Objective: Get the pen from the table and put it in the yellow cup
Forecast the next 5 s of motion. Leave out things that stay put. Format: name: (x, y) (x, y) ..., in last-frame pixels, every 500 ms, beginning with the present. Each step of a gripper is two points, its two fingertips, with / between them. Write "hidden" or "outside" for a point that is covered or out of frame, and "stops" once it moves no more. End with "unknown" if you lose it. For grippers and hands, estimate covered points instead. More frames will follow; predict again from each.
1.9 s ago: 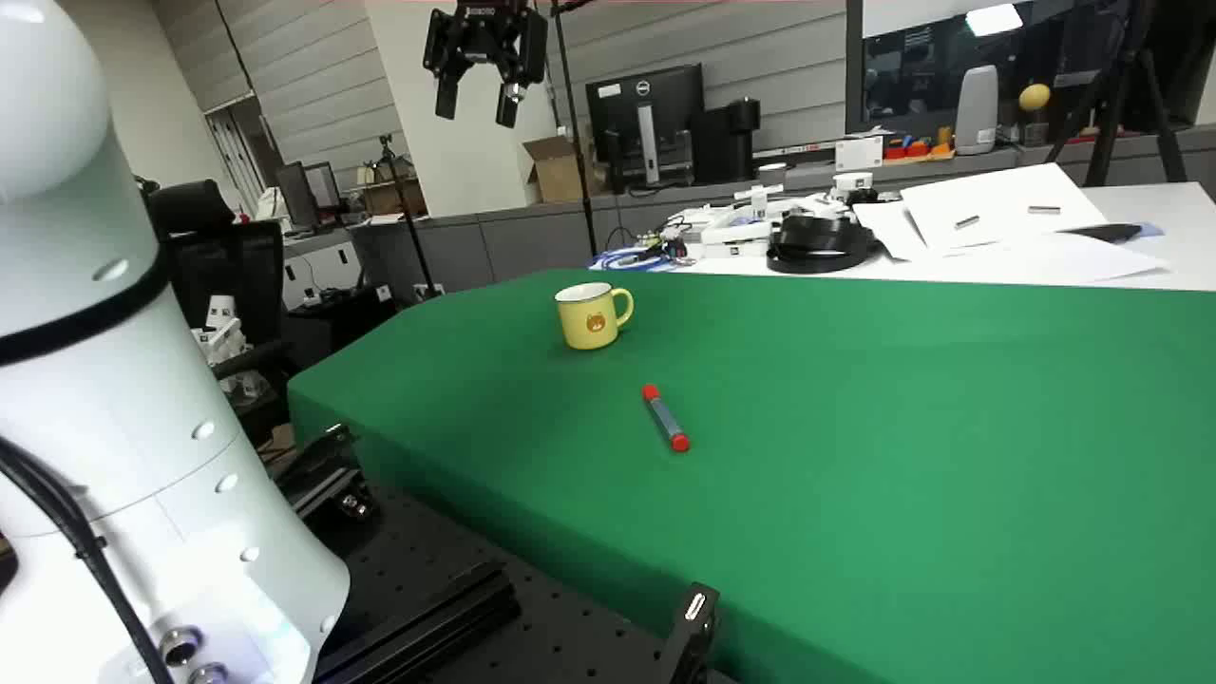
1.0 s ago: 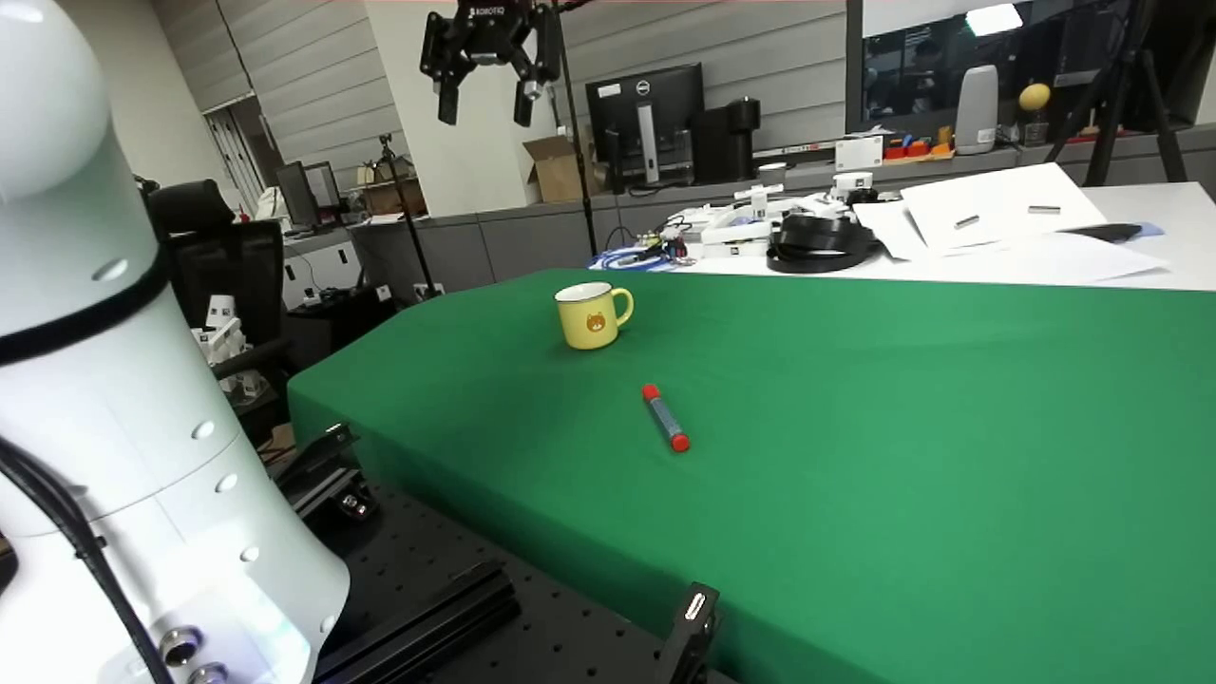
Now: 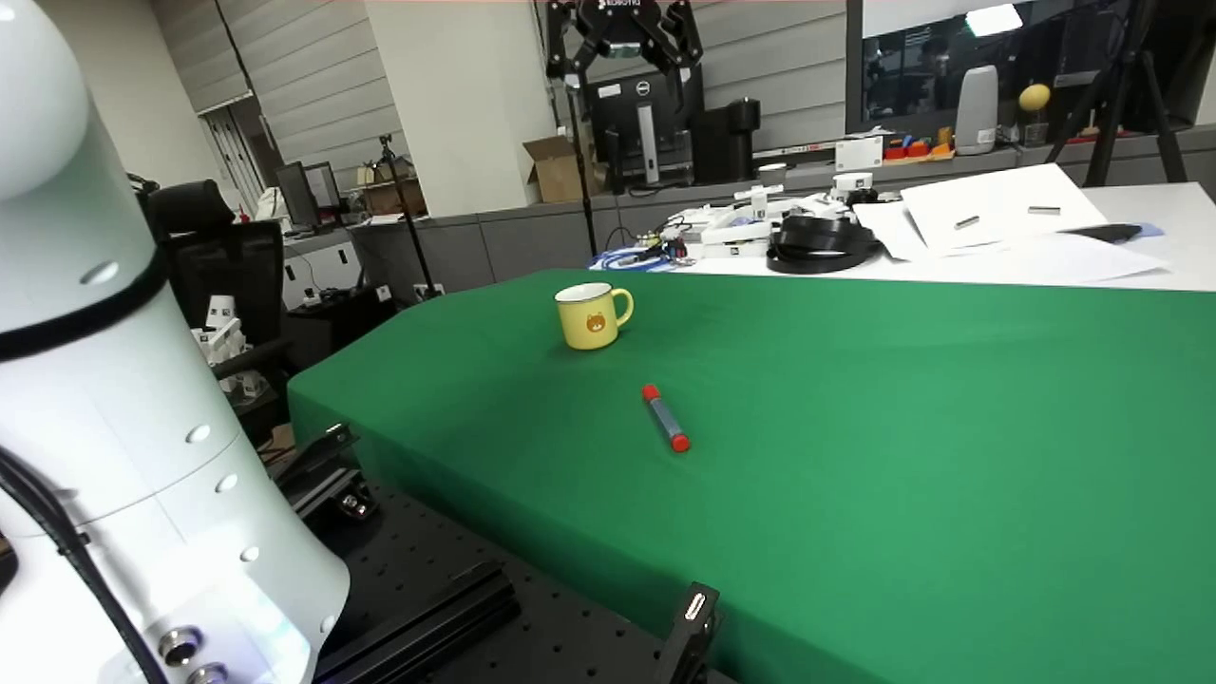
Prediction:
gripper: (676, 110)/(594, 117) (675, 109)/(593, 116) (674, 160)/(601, 179) (656, 221)/(584, 248) (657, 221)/(586, 248) (694, 272)/(625, 299) (714, 337)/(645, 358) (707, 355)/(639, 374) (701, 366)/(634, 385) (688, 384)/(638, 400) (672, 397)/(656, 402)

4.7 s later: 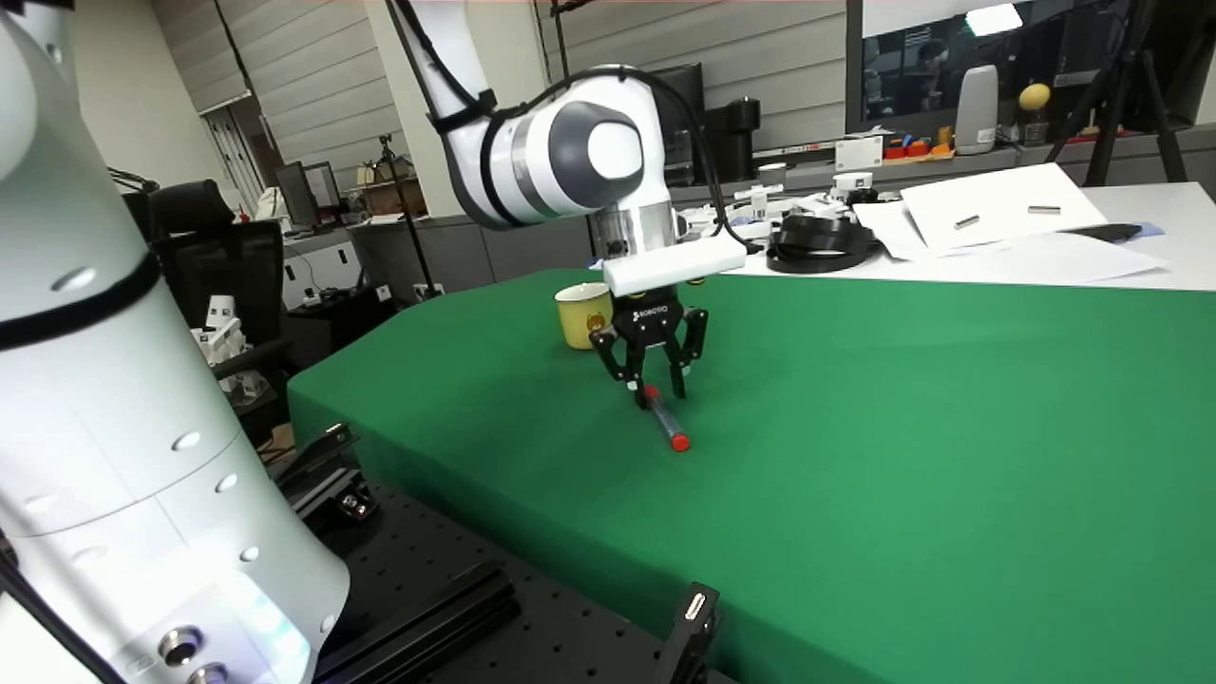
gray pen with red ends: (665, 418) (666, 373) (666, 328) (646, 281) (606, 254) (573, 241) (554, 238) stops
gripper: (681, 392)/(646, 403) (674, 394)/(659, 399) (678, 336)/(663, 341) (641, 269)/(628, 275) (600, 243)/(588, 248) (567, 226)/(555, 230) (541, 220)/(530, 222) stops

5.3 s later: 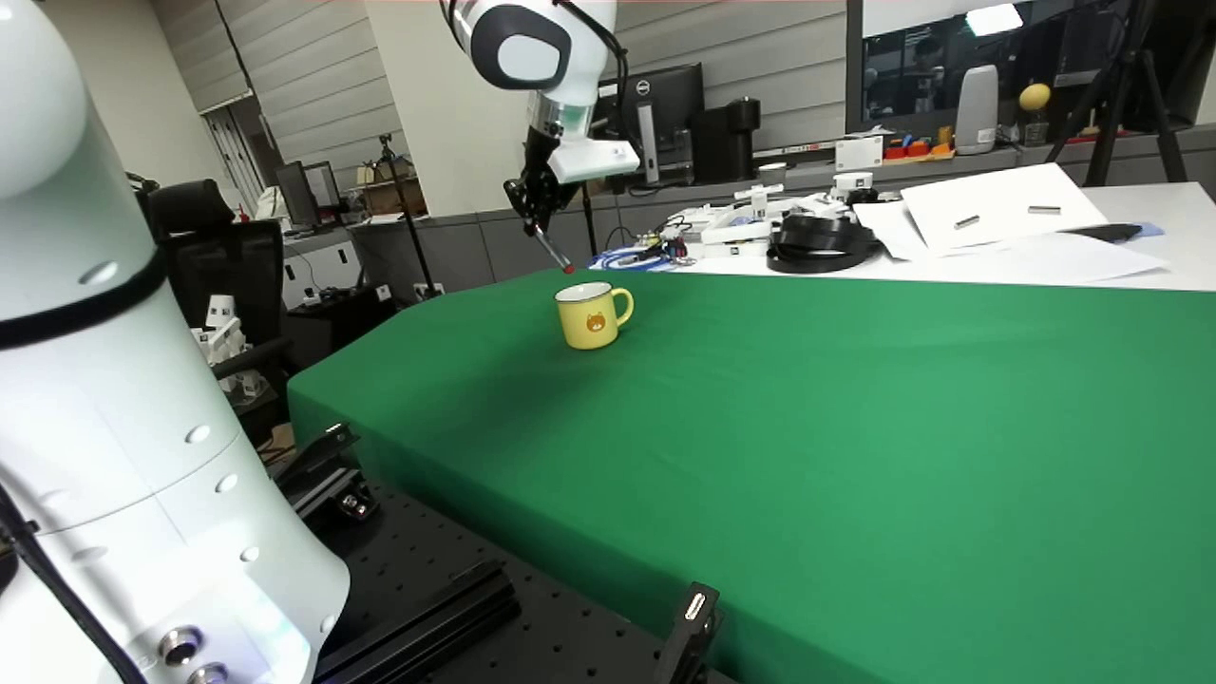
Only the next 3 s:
gray pen with red ends: (553, 249) (555, 265) (562, 281) (568, 284) (573, 288) (576, 297) (580, 306)
gripper: (541, 231)/(530, 233) (542, 246)/(532, 250) (545, 260)/(536, 264) (552, 263)/(543, 266) (557, 262)/(548, 266) (562, 262)/(552, 266) (572, 234)/(542, 245)

